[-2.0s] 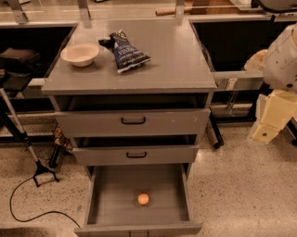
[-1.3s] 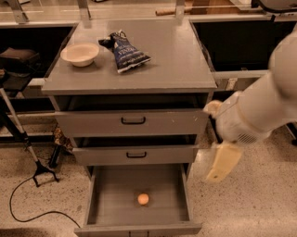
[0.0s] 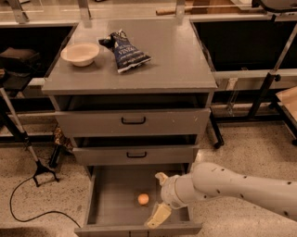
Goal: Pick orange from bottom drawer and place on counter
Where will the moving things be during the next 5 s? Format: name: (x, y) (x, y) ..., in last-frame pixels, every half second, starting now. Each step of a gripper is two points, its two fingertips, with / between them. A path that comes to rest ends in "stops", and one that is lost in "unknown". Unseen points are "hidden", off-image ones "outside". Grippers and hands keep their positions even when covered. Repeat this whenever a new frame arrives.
robot gripper with cream fingers: (156, 175)/(146, 225) (155, 174)/(141, 221) (153, 172)/(136, 216) (150, 168)/(133, 211) (153, 171)/(138, 211) (160, 176)/(147, 214) (158, 178)/(147, 215) (152, 178)/(143, 214) (145, 178)/(139, 213) (141, 178)/(136, 212) (141, 178)/(135, 211)

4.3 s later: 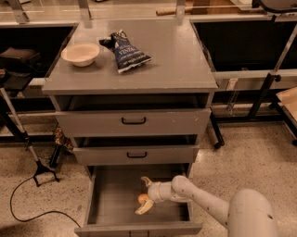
robot gripper with cream fingers: (142, 178)/(136, 212) (141, 178)/(136, 211) (144, 178)/(138, 210) (147, 180)/(141, 211) (147, 184)/(142, 210) (147, 189)/(143, 207) (145, 193)/(142, 207) (147, 187)/(143, 215) (148, 186)/(143, 219) (140, 194)/(137, 212) (136, 198)/(135, 207)

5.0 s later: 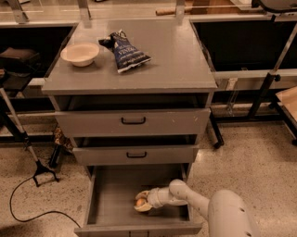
orange: (142, 203) (144, 200) (150, 194) (153, 189) (153, 179) (152, 159) (153, 135) (155, 116) (155, 93) (152, 80) (149, 66)
robot gripper with cream fingers: (136, 198)/(135, 207) (139, 195)/(137, 204) (144, 189)/(142, 198) (146, 185)/(144, 193) (145, 174)/(143, 183) (143, 154)/(141, 164) (143, 130)/(142, 140) (145, 112)/(142, 122) (144, 88)/(141, 98) (141, 72)/(137, 82) (138, 56)/(133, 66)

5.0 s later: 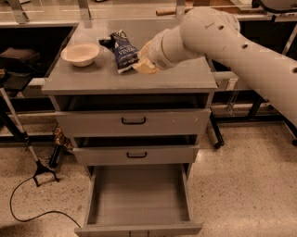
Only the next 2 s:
orange: (149, 66) (147, 64) (144, 66) (144, 69) (144, 72)
robot gripper with cream fingers: (138, 56)/(133, 66) (135, 54)/(131, 64) (133, 56)/(128, 65) (134, 56)/(127, 70) (135, 56)/(125, 75)

